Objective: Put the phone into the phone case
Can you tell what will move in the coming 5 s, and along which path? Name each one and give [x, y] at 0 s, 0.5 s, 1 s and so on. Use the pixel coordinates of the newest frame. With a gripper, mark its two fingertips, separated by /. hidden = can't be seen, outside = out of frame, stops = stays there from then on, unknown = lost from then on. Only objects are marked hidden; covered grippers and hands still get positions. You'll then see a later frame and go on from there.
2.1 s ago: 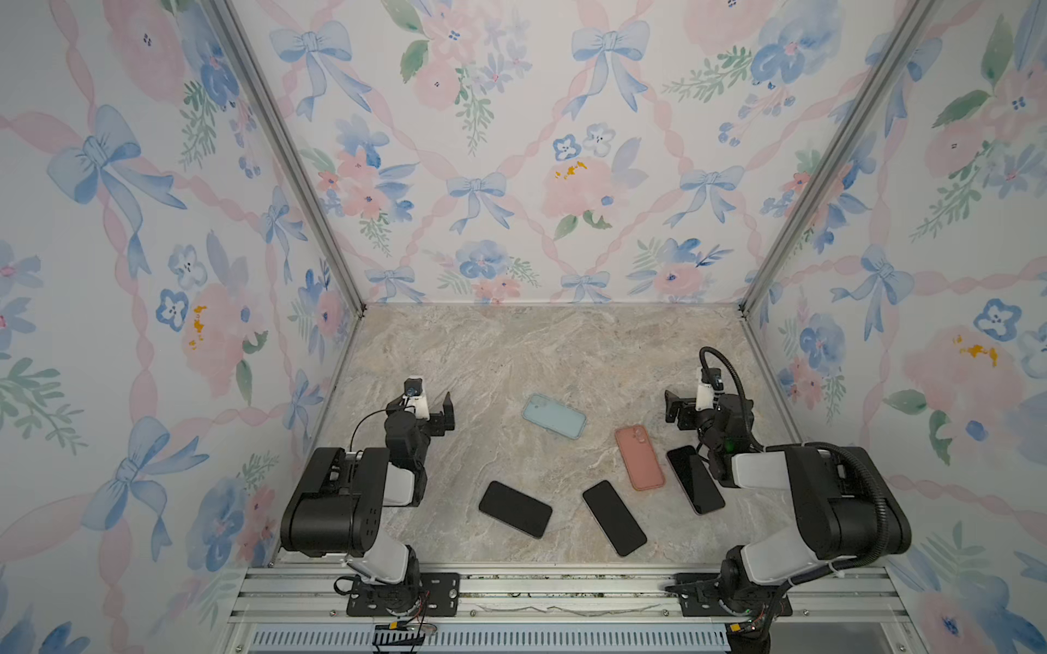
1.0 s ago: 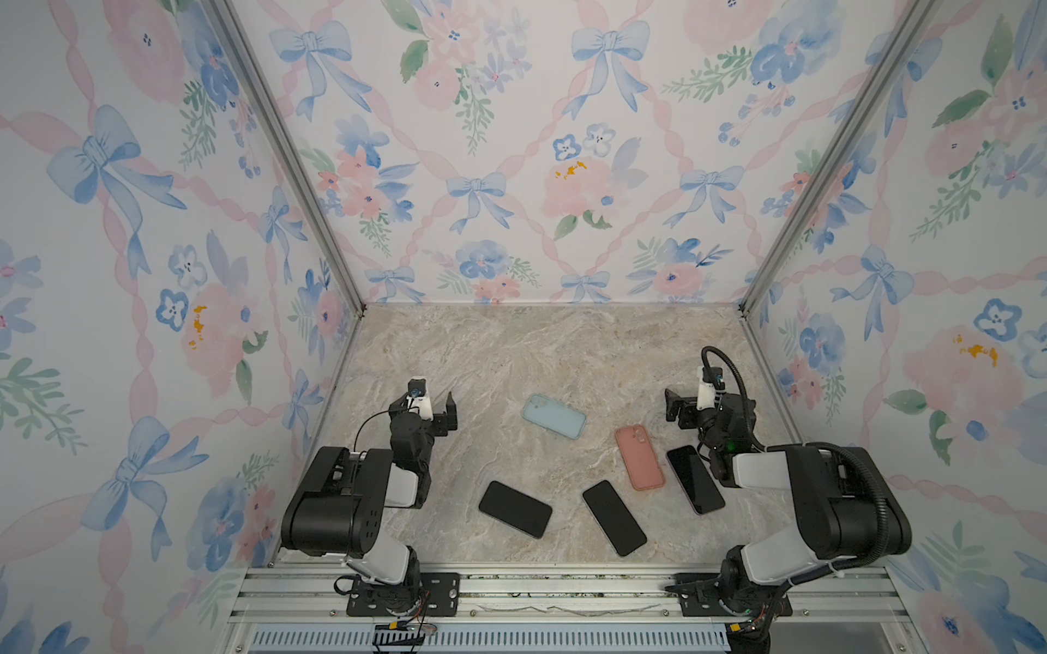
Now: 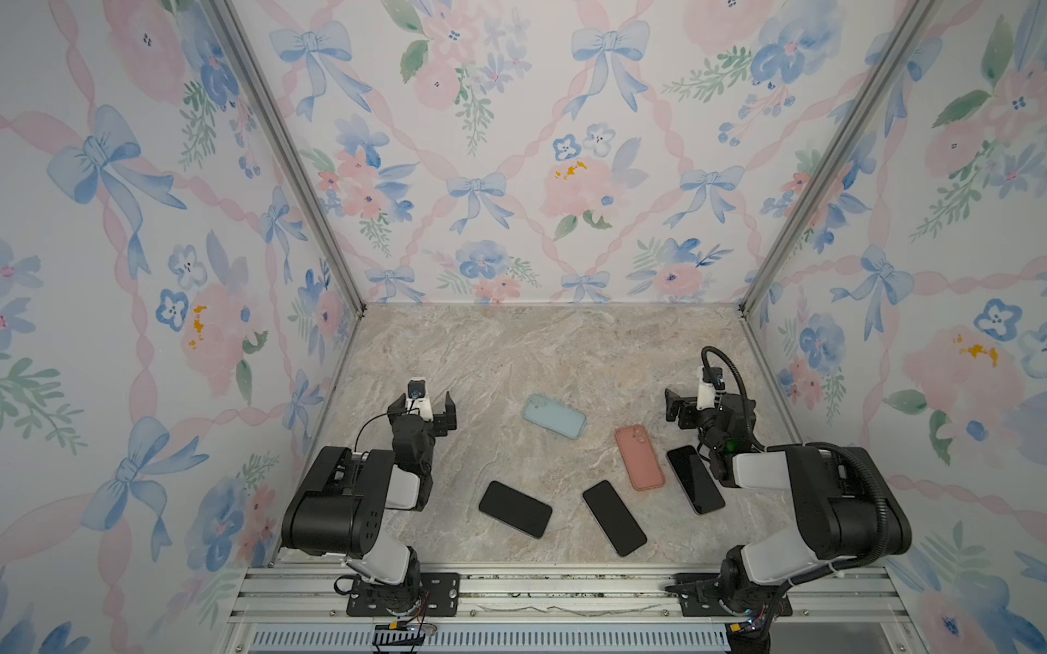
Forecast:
light blue phone case: [555, 415] [555, 415] [555, 415] [555, 415] [555, 415] [555, 415] [562, 413] [568, 408] [567, 402] [562, 392] [561, 391]
robot's left gripper: [409, 394]/[449, 394] [406, 395]/[447, 394] [442, 370]/[484, 370] [487, 407]/[524, 406] [515, 427]/[544, 423] [529, 429]/[554, 425] [542, 420]/[563, 416] [550, 411]/[569, 407] [551, 400]/[569, 395] [547, 391]/[565, 385] [538, 399]/[558, 392]
robot's right gripper: [667, 391]/[704, 389] [668, 391]/[705, 389] [621, 382]/[658, 369] [574, 418]/[604, 400] [564, 422]/[591, 409] [568, 419]/[589, 411] [573, 414]/[591, 409] [577, 413]/[589, 411] [572, 405]/[583, 404] [567, 392]/[578, 391] [570, 394]/[584, 393]

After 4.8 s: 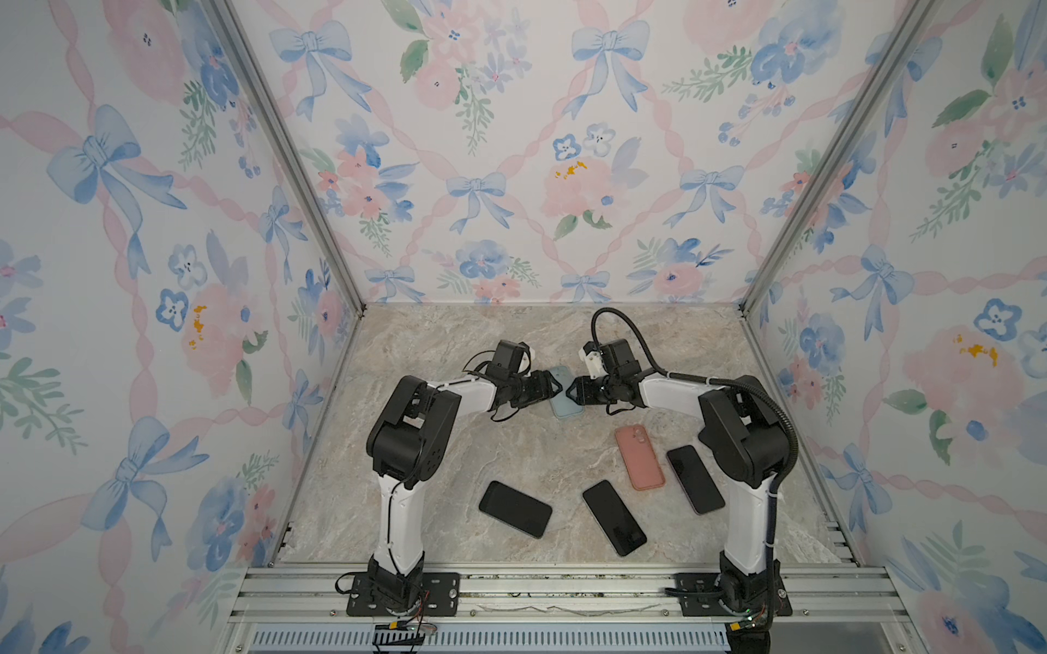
robot's left gripper: [543, 395]/[562, 388] [533, 418]/[557, 412] [509, 441]/[537, 435] [483, 463]/[511, 453] [475, 468]/[503, 456] [474, 469]/[503, 456] [474, 469]/[503, 455] [463, 465]/[491, 447] stops
robot's right gripper: [567, 393]/[579, 392] [563, 425]/[579, 419] [541, 476]/[560, 458] [524, 495]/[548, 467] [516, 519]/[540, 484] [511, 527]/[534, 491] [509, 527]/[532, 491] [516, 528]/[536, 490] [512, 530]/[530, 491] [513, 528]/[533, 488] [515, 517]/[532, 488]

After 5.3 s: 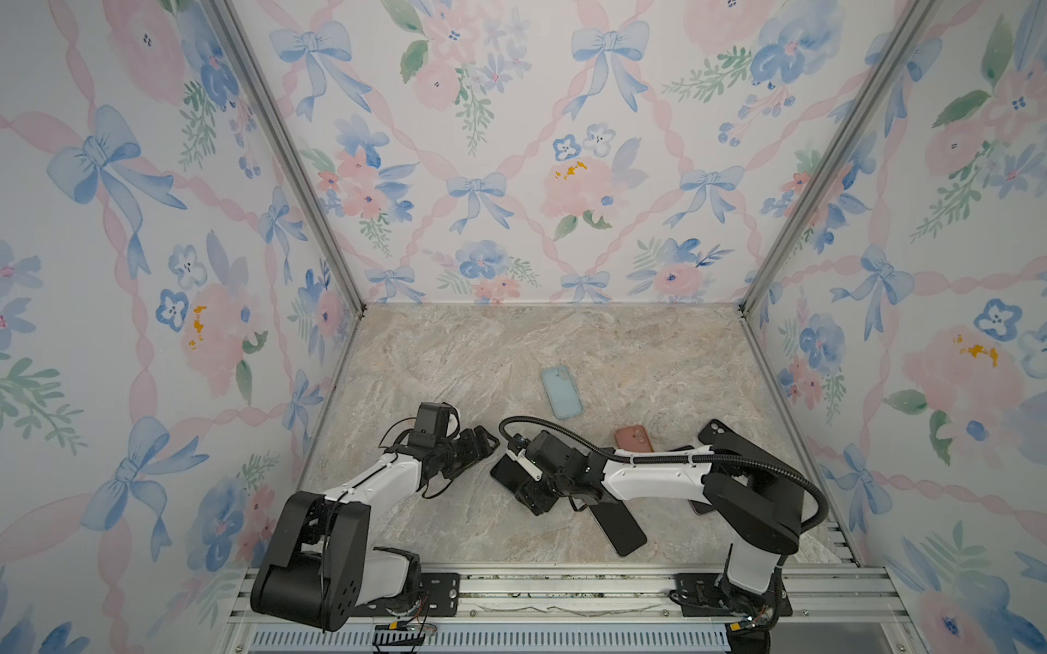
black phone: [523, 482] [523, 470] [523, 468] [523, 469] [524, 464] [526, 452] [539, 432] [552, 413] [556, 410] [559, 408] [579, 410]
robot's left gripper: [473, 460]/[498, 444] [497, 464]/[512, 450] [500, 466]/[508, 457] [500, 466]/[504, 461] [502, 460]/[504, 458] [504, 444]/[504, 443] [519, 417]/[519, 416] [530, 403]/[531, 401] [533, 401]/[534, 400] [535, 403]/[537, 397] [534, 399]/[543, 390]
robot's right gripper: [519, 497]/[538, 475] [519, 484]/[538, 466] [518, 483]/[538, 465] [515, 486]/[538, 465] [527, 475]/[553, 462] [541, 438]/[567, 442] [570, 424]/[585, 442] [572, 420]/[575, 431] [573, 418]/[574, 425] [576, 416]/[576, 418] [590, 418]/[591, 420]

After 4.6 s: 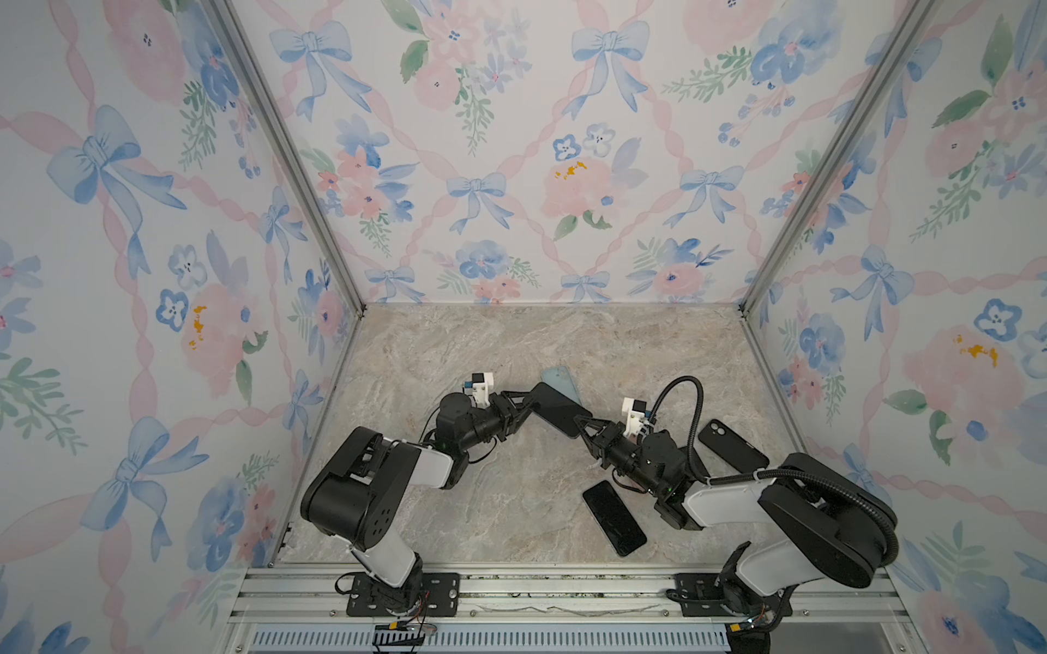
light blue phone case: [561, 391] [561, 391] [561, 391] [561, 391] [562, 392] [566, 394] [565, 401] [547, 423] [545, 435] stops
black phone: [560, 409] [584, 410] [599, 414] [602, 418] [604, 419] [609, 420] [610, 422] [595, 422] [581, 420] [563, 420] [553, 426]
robot's left gripper: [536, 405]/[538, 397] [532, 387]/[545, 379] [541, 362]/[561, 362] [543, 362]/[560, 368] [548, 366]/[560, 371] [551, 371]/[553, 372] [538, 390]/[539, 390] [516, 419]/[517, 419] [509, 426]/[519, 427] [502, 425]/[521, 420] [504, 427]/[524, 419]
robot's right gripper: [576, 417]/[576, 419] [598, 419]/[599, 420] [618, 416]/[619, 418] [616, 419]/[618, 420] [618, 420]/[620, 422] [624, 422]/[626, 424] [625, 418]/[627, 420] [609, 420]/[611, 422] [596, 417]/[597, 419] [579, 417]/[580, 419] [568, 422]/[569, 423]

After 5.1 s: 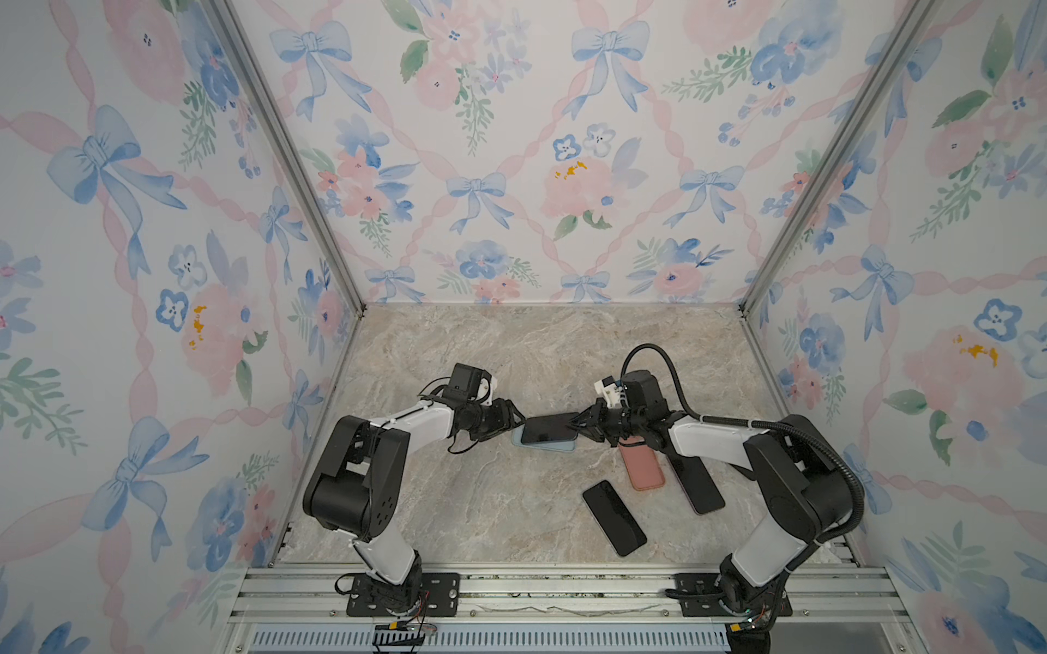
robot's right gripper: [567, 423]/[568, 425] [562, 423]/[563, 425] [558, 423]/[559, 425] [557, 422]/[558, 424] [557, 422]/[559, 424] [558, 426]/[561, 428] [560, 431]/[570, 437] [574, 432]/[585, 436] [573, 441]/[582, 442] [571, 445]/[575, 446] [568, 444]/[571, 444]

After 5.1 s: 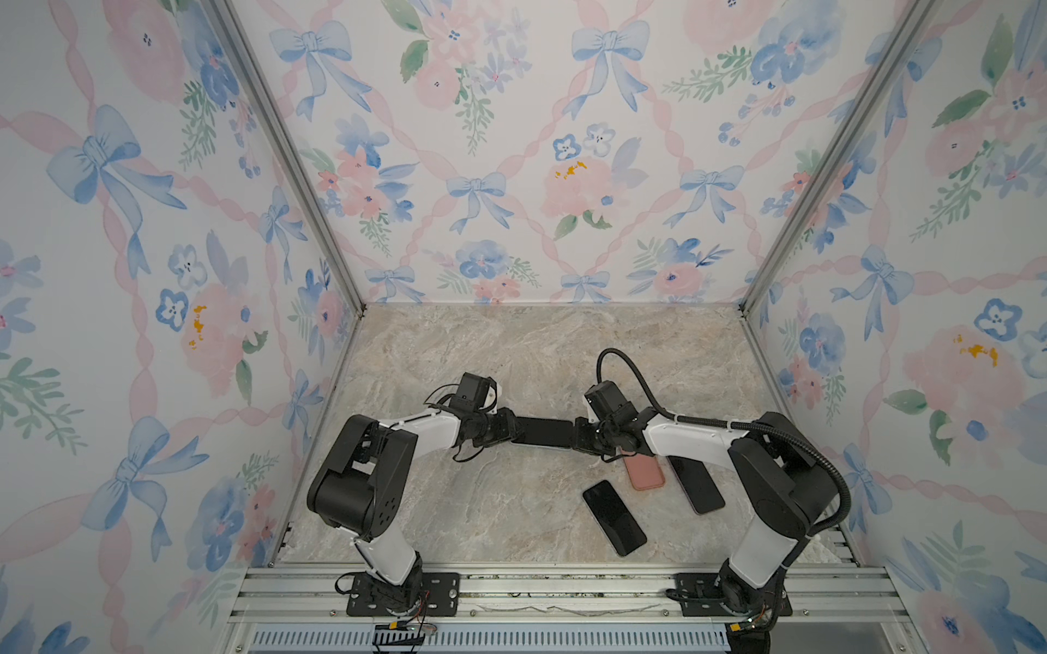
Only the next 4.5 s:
robot's left gripper: [512, 435]/[525, 431] [511, 434]/[525, 430] [510, 435]/[525, 430] [505, 441]/[524, 436] [516, 461]/[536, 455] [527, 457]/[544, 451] [532, 438]/[547, 432] stops
robot's right gripper: [567, 443]/[571, 444] [567, 443]/[571, 444] [568, 443]/[571, 444] [569, 445]/[580, 445] [567, 419]/[583, 418] [562, 427]/[580, 425] [558, 425]/[572, 425] [566, 431]/[576, 430] stops

